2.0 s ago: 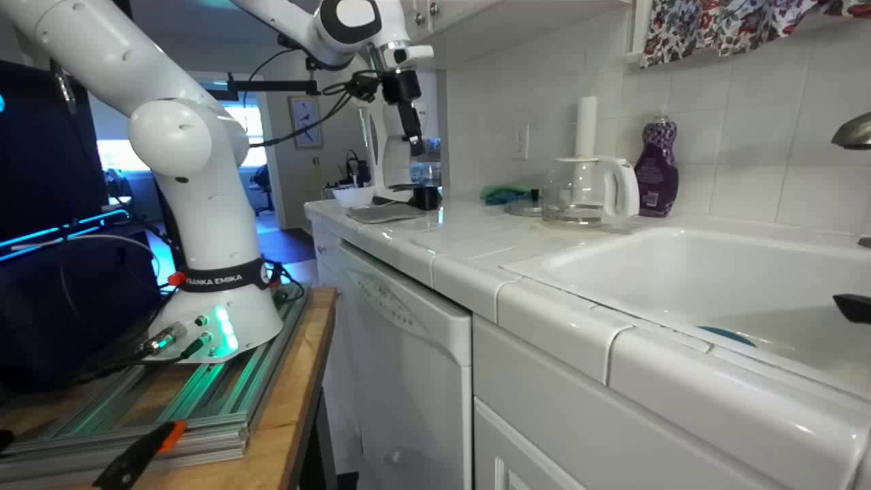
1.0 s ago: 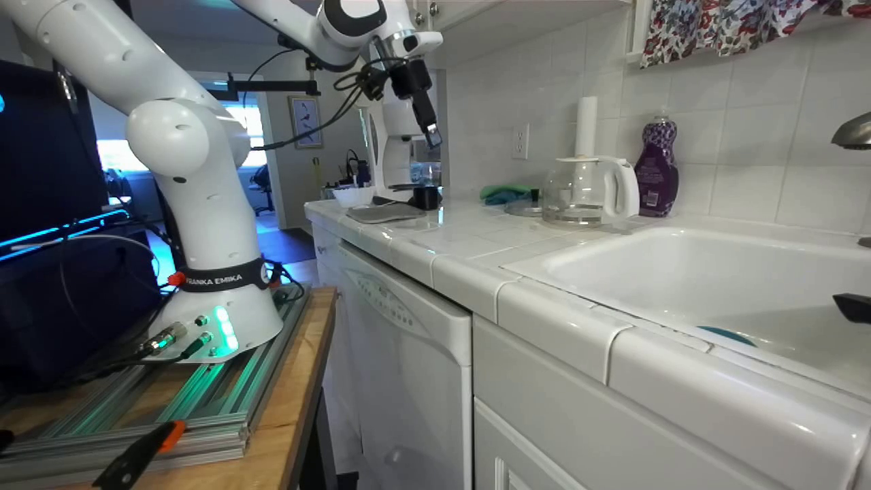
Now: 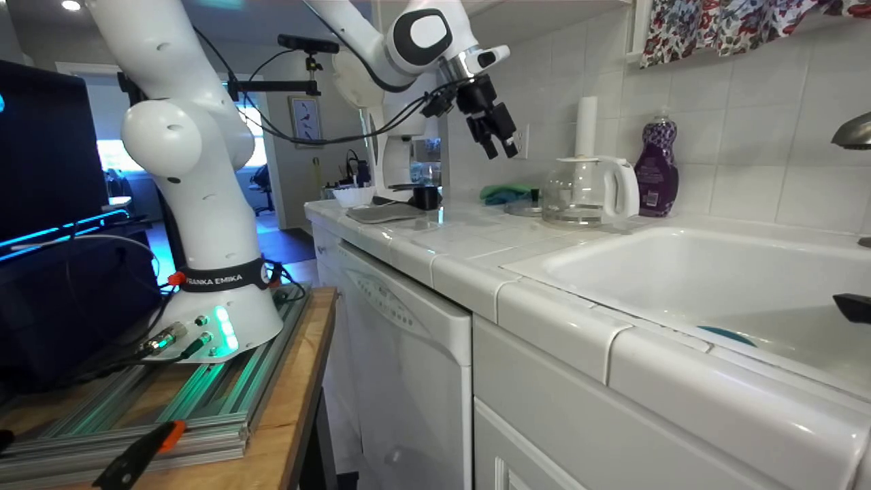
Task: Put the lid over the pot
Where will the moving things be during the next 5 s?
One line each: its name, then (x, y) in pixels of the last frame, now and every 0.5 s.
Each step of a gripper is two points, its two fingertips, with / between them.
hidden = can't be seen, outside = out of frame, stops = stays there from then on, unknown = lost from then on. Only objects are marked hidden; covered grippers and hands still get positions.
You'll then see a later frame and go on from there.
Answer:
gripper: (512, 156)/(495, 157) (513, 161)/(496, 162) (533, 177)/(509, 178) (530, 188)/(502, 188) (550, 187)/(520, 189) (552, 194)/(522, 195) (551, 192)/(521, 193) (551, 192)/(521, 193) (540, 198)/(511, 198) stops

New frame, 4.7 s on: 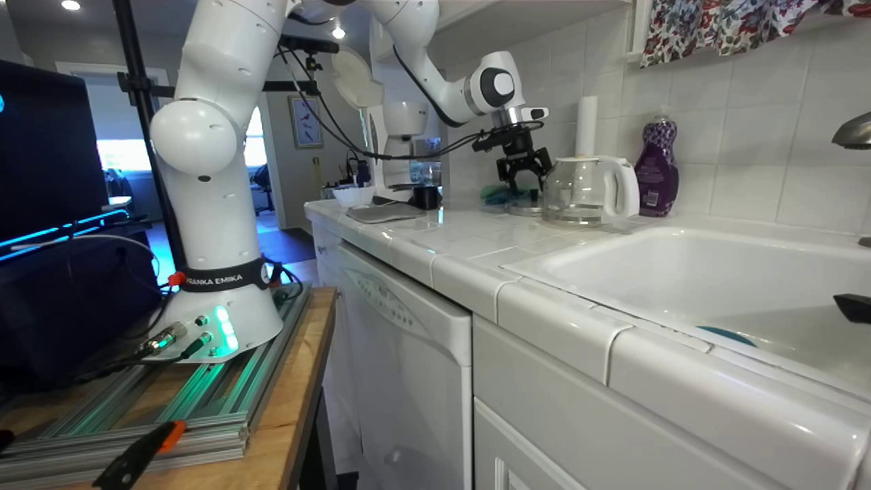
silver pot lid with black knob: (532, 207) (532, 207) (532, 207) (532, 207) (532, 206) (523, 203) (521, 203) (519, 203) (513, 203) (504, 188) (481, 183)
gripper: (543, 190)/(517, 195) (543, 196)/(518, 199) (546, 194)/(522, 197) (541, 197)/(530, 198) (539, 197)/(532, 198) (528, 195)/(522, 195) (524, 195)/(518, 195) (525, 195)/(519, 195) (517, 193)/(512, 194) (506, 177)/(502, 179) (478, 174)/(475, 176)

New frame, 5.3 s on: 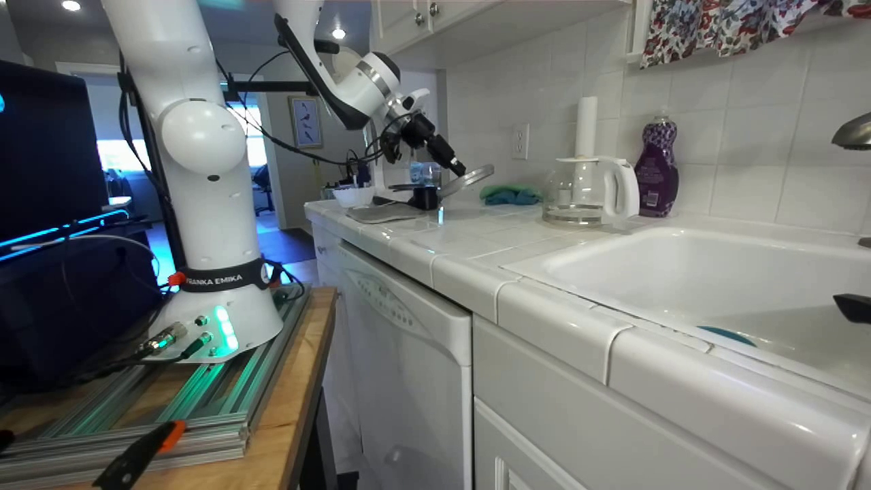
silver pot lid with black knob: (465, 180) (454, 165) (442, 146) (447, 119) (452, 86) (452, 23) (437, 3) stops
gripper: (464, 171)/(463, 173) (451, 156)/(453, 158) (437, 137)/(441, 139) (437, 131)/(442, 134) (443, 76)/(453, 79) (440, 1)/outside outside outside outside outside outside

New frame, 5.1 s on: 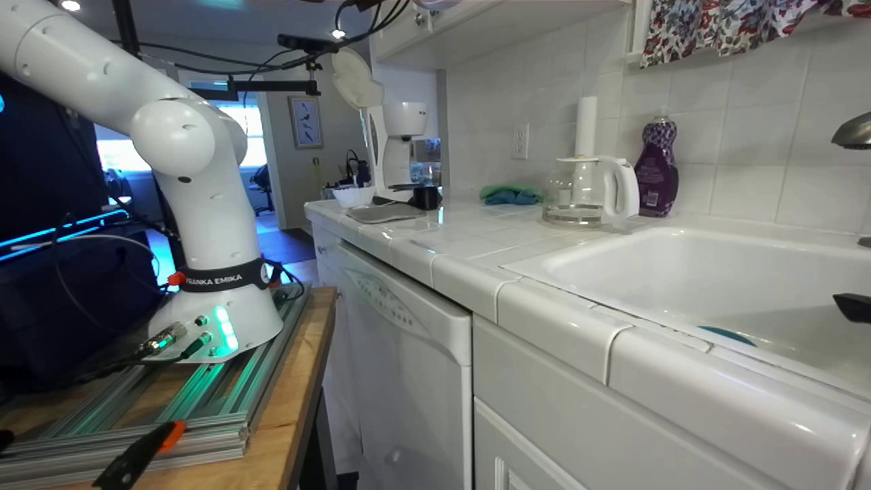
silver pot lid with black knob: (435, 0) (435, 0) hidden hidden hidden hidden hidden hidden (670, 1) (708, 3) hidden

